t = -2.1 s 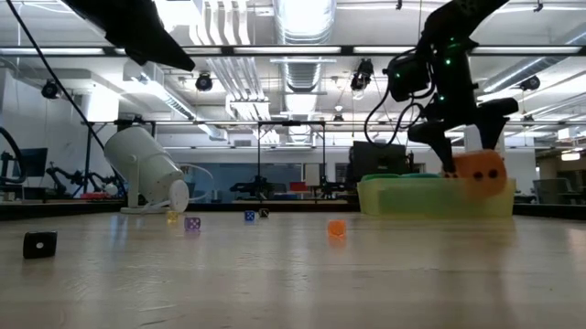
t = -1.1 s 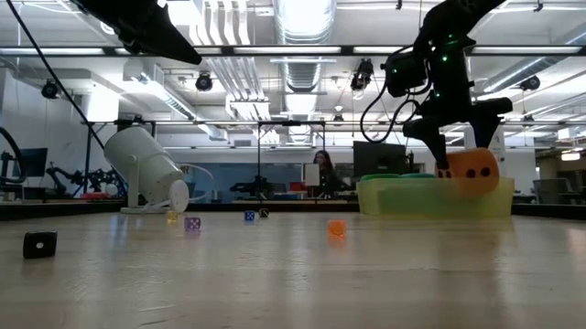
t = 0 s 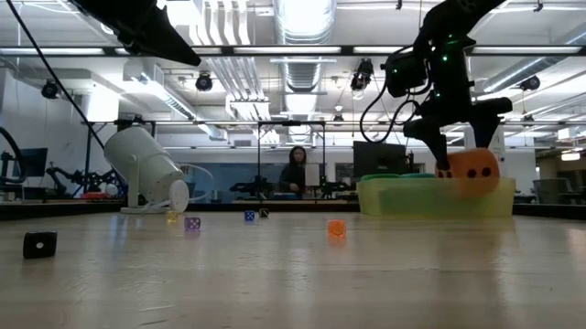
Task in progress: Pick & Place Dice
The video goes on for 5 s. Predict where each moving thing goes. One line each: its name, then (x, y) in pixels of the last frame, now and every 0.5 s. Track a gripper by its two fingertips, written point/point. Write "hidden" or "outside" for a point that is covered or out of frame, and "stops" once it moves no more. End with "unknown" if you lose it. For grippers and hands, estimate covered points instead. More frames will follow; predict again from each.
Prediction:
large orange die: (469, 173) (472, 172) (475, 171) (478, 169) (480, 169) (482, 172) (483, 174) (483, 175) (483, 194) stops
robot's right gripper: (446, 168)/(481, 156) (449, 168)/(484, 155) (449, 167)/(486, 154) (452, 164)/(491, 151) (461, 168)/(499, 154) (460, 166)/(498, 153) (460, 161)/(498, 149) (445, 147)/(483, 139) (453, 181)/(490, 170) (430, 144)/(466, 140) (409, 105)/(435, 106)

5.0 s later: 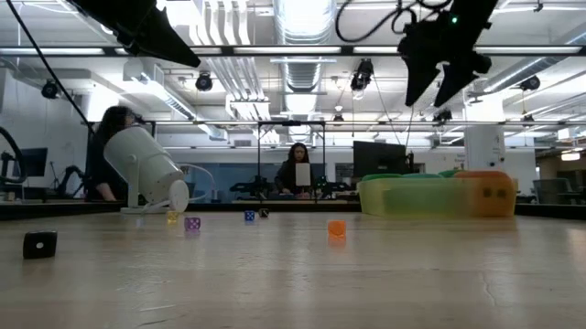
small yellow die: (172, 216) (172, 216) (172, 216) (172, 216) (172, 216) (172, 216) (172, 216) (172, 216) (172, 216) (172, 216) (189, 203)
robot's left gripper: (199, 63)/(200, 63) (200, 62)/(200, 62) (200, 64)/(200, 64) (198, 68)/(200, 66) (163, 152)/(168, 148) (169, 189)/(175, 190) (170, 209)/(175, 212) (172, 211)/(178, 213) (166, 218)/(172, 221) (176, 218)/(180, 220) (176, 219)/(179, 220)
robot's right gripper: (409, 105)/(435, 106) (405, 75)/(421, 82) (405, 59)/(419, 69) stops

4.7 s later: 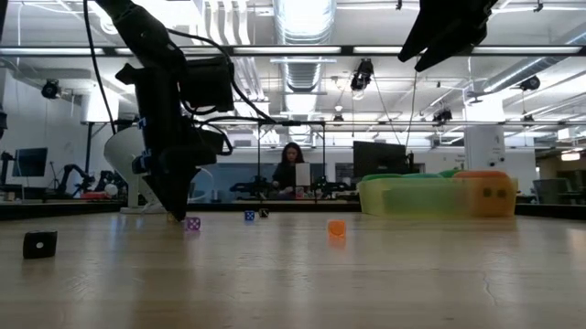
small yellow die: (172, 216) (200, 195) (228, 173) (270, 166) (292, 134) (315, 101) (339, 68) (350, 51) (352, 48) stops
robot's left gripper: (176, 218)/(179, 220) (176, 219)/(178, 219) (223, 183)/(225, 183) (276, 165)/(279, 165) (290, 132)/(293, 130) (323, 108)/(325, 102) (346, 66)/(347, 59) (356, 47)/(357, 40) stops
robot's right gripper: (402, 60)/(417, 70) (402, 60)/(417, 70) (402, 60)/(417, 70) (403, 61)/(417, 70) (409, 84)/(422, 76) (398, 99)/(396, 76) (367, 77)/(368, 61) (361, 59)/(363, 48) (357, 44)/(360, 37) stops

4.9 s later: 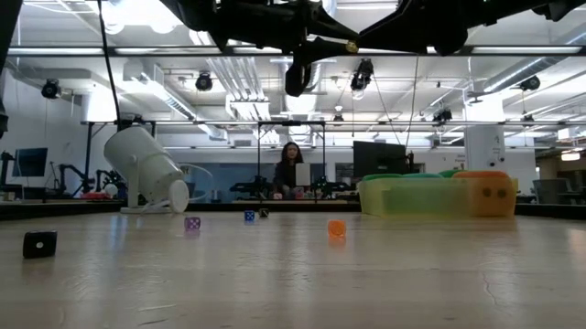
small yellow die: (352, 47) (353, 43) (354, 39) (353, 33) (353, 27) (355, 12) (357, 10) (361, 5) (363, 1) hidden hidden
robot's left gripper: (357, 46)/(358, 39) (357, 46)/(358, 38) (360, 39)/(361, 31) (359, 40)/(360, 32) (357, 26)/(358, 18) (360, 11)/(360, 3) (361, 9)/(362, 0) outside stops
robot's right gripper: (357, 44)/(360, 37) (358, 43)/(360, 37) (357, 43)/(360, 37) (358, 41)/(360, 35) (386, 16)/(386, 11) (377, 9)/(380, 2) (372, 3)/outside outside outside stops

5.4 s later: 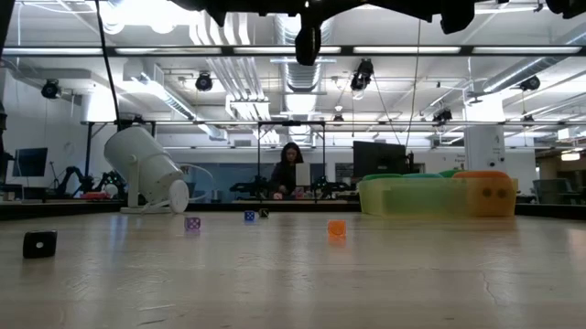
robot's right gripper: outside outside (362, 6)/outside (370, 12)/(376, 7) outside/(373, 4) outside outside outside stops

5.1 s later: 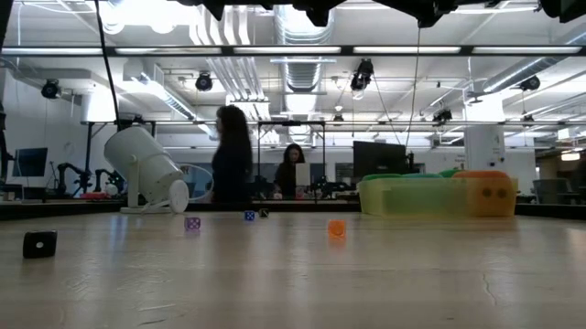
robot's left gripper: outside outside outside outside outside outside outside outside (279, 42)/(272, 30) (267, 60)/(261, 52) (264, 61)/(259, 52)
robot's right gripper: outside outside outside outside outside outside outside outside (373, 28)/(373, 29) (368, 83)/(368, 84) (358, 130)/(359, 130)

